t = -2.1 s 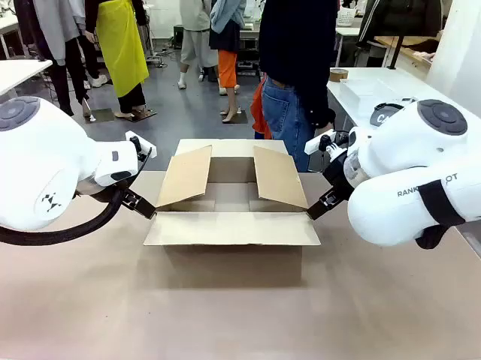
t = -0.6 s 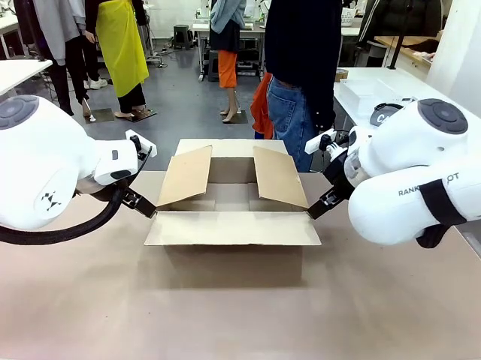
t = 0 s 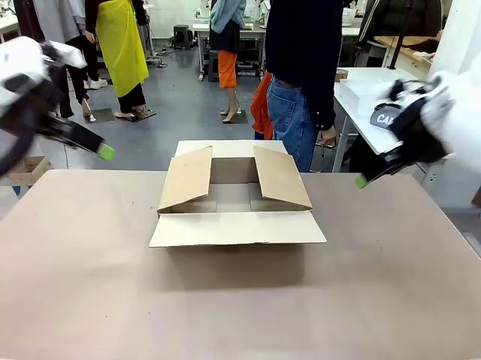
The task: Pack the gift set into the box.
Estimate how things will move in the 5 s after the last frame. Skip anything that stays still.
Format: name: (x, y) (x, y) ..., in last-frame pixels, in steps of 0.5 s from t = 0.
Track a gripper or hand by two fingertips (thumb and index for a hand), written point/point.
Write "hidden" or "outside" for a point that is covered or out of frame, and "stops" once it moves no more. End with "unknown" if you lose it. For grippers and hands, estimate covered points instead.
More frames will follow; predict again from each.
gray CAMPUS pouch: (399, 121) (399, 121) (399, 121) (399, 121) hidden (377, 78) hidden hidden hidden hidden hidden
hand on the left: (334, 140)/(328, 146) (353, 118)/(346, 123) (389, 97)/(388, 99) (403, 103)/(413, 101) (405, 81)/(413, 79) (388, 70)/(390, 73) outside outside outside outside outside
robot's left gripper: (103, 154)/(73, 145) outside outside (5, 158)/outside (156, 124)/(117, 139) (172, 139)/(132, 149) (202, 150)/(162, 159) (229, 163)/(192, 165) (218, 168)/(184, 161) (215, 178)/(183, 168) (207, 172)/(174, 162)
robot's right gripper: (392, 173)/(362, 181) outside/(479, 163) outside outside/(464, 153) (319, 170)/(288, 177) (293, 177)/(262, 190) (321, 168)/(291, 172) (316, 171)/(286, 176) stops

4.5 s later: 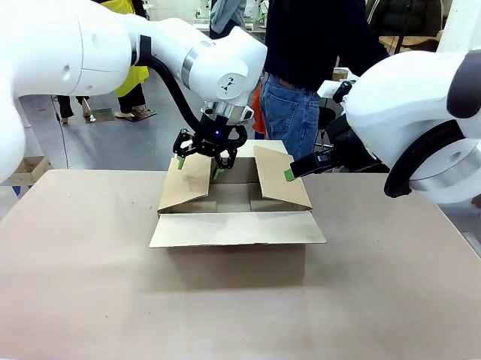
robot's left gripper: (215, 178)/(183, 168) (207, 172)/(174, 162) (186, 153)/(151, 144) (157, 153)/(119, 150) (141, 173)/(106, 182) stops
robot's right gripper: (316, 171)/(287, 176) (317, 171)/(287, 176) (317, 171)/(287, 176) (317, 171)/(287, 176) (317, 171)/(287, 176) (294, 155)/(263, 168) (276, 140)/(244, 157) (296, 156)/(265, 179) (273, 171)/(243, 187) (287, 171)/(257, 188) (311, 151)/(280, 170)

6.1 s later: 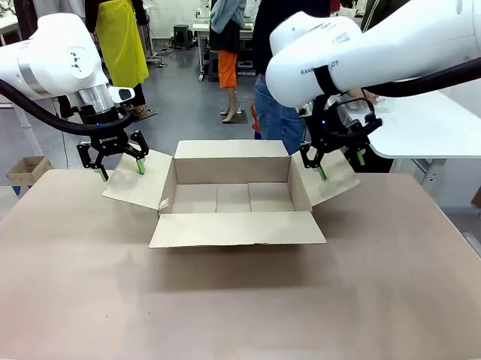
white plastic basket: (359, 101) (351, 103) (343, 106) (335, 109) (313, 110) (264, 107) (233, 133) (231, 177) (233, 190) stops
gray CAMPUS pouch: hidden hidden hidden hidden hidden (265, 97) (236, 123) (232, 168) (235, 187) stops
white rectangular device: hidden hidden hidden hidden hidden (281, 109) (257, 133) (255, 177) (256, 197) stops
white marker with black cap: hidden hidden hidden hidden hidden hidden hidden (200, 187) (204, 207) stops
hand on the left: outside outside outside (295, 113)/(294, 122) (278, 105)/(273, 112) (226, 88)/(216, 92) (194, 110)/(179, 117) (191, 153)/(169, 164) (204, 152)/(189, 169) outside outside
hand on the right: (361, 100)/(374, 103) (352, 97)/(361, 100) outside (348, 94)/(358, 96) (348, 94)/(358, 96) outside outside (275, 157)/(291, 166) (270, 152)/(277, 165) outside outside
robot's left gripper: (142, 173)/(107, 180) (142, 173)/(107, 180) (142, 173)/(107, 180) (142, 173)/(107, 180) (142, 173)/(107, 180) (142, 173)/(107, 180) (142, 173)/(107, 180) (142, 173)/(107, 180) (142, 173)/(107, 180) (138, 166)/(103, 175) (75, 126)/(42, 152)
robot's right gripper: (361, 165)/(325, 177) (359, 165)/(324, 177) (359, 164)/(324, 177) (359, 165)/(324, 177) (359, 165)/(324, 177) (359, 165)/(324, 177) (359, 165)/(324, 177) (359, 165)/(324, 177) (359, 165)/(324, 177) (363, 157)/(326, 168) (420, 131)/(378, 123)

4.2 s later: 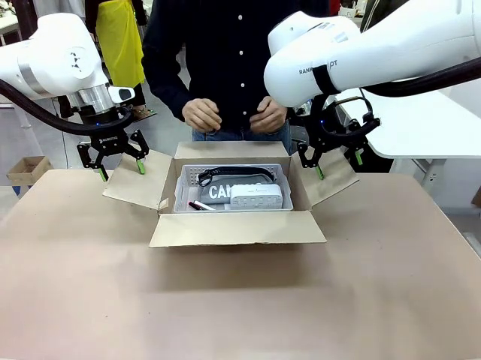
brown cardboard box: (234, 199) (234, 199) (234, 199) (234, 199) (234, 199) (234, 199) (234, 199) (234, 199) (234, 199) (232, 203) (231, 214)
hand on the left: (218, 112)/(220, 127) outside outside outside (135, 135)/(132, 151) (176, 142)/(179, 163) (181, 144)/(190, 166) (148, 198)/(155, 221) (174, 194)/(162, 227) (176, 191)/(159, 208) (196, 171)/(177, 182)
hand on the right: (259, 110)/(252, 121) outside outside (289, 153)/(293, 162) (317, 135)/(336, 157) (290, 138)/(287, 161) (288, 146)/(280, 159) (282, 160)/(300, 172) (283, 160)/(306, 176) (251, 164)/(261, 163) (266, 193)/(281, 209)
robot's left gripper: (142, 173)/(107, 180) (123, 145)/(86, 160) (37, 128)/(20, 162) outside outside stops
robot's right gripper: (359, 165)/(324, 177) (384, 136)/(342, 144) (446, 150)/(413, 128) (473, 195)/(459, 156) (467, 181)/(449, 145) stops

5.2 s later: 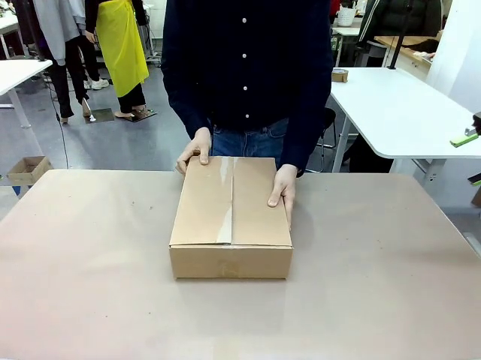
hand on the left: (204, 163)/(184, 171) (205, 162)/(184, 178) (205, 162)/(184, 180) (205, 162)/(183, 180) (205, 162)/(183, 180) (206, 162)/(184, 179) (206, 162)/(184, 179) (206, 162)/(183, 178) (206, 160)/(186, 175) (208, 152)/(201, 160) outside
hand on the right: (272, 204)/(289, 227) (266, 172)/(282, 191) (266, 166)/(280, 184) (266, 166)/(280, 184) (266, 166)/(280, 184) (267, 166)/(280, 182) (267, 166)/(280, 180) (267, 166)/(280, 178) (267, 163)/(276, 175) (266, 151)/(258, 160) (288, 140)/(293, 145)
robot's left gripper: outside outside (116, 148)/(117, 167) (142, 150)/(136, 160) (175, 184)/(175, 174) (206, 211)/(209, 183) (212, 203)/(212, 178) (206, 215)/(208, 190) stops
robot's right gripper: (470, 183)/(451, 147) (462, 182)/(443, 146) (337, 174)/(320, 161) (326, 180)/(315, 182) (286, 168)/(282, 184) (234, 160)/(240, 185) (253, 189)/(264, 212) (257, 188)/(265, 209) stops

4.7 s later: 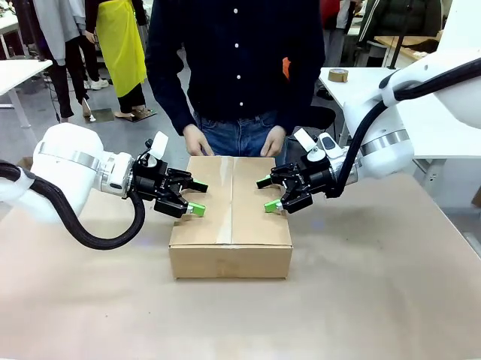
brown tape roll: (338, 75) (338, 75) (338, 75) (344, 72) (308, 81) (278, 91) (253, 101) (245, 118) (238, 131) stops
hand on the left: (213, 155)/(203, 161) outside (259, 152)/(266, 155) (295, 122)/(293, 129) (291, 96)/(290, 104) (266, 78)/(264, 86) (240, 61)/(236, 68) (238, 159)/(233, 179) (236, 240)/(229, 272) (253, 247)/(235, 270) (267, 245)/(240, 267)
hand on the right: (263, 155)/(266, 160) (304, 130)/(310, 135) (323, 80)/(330, 81) (331, 70)/(341, 67) (305, 74)/(310, 87) (283, 77)/(283, 95) (265, 79)/(260, 98) (249, 102)/(253, 119) (235, 121)/(247, 137) stops

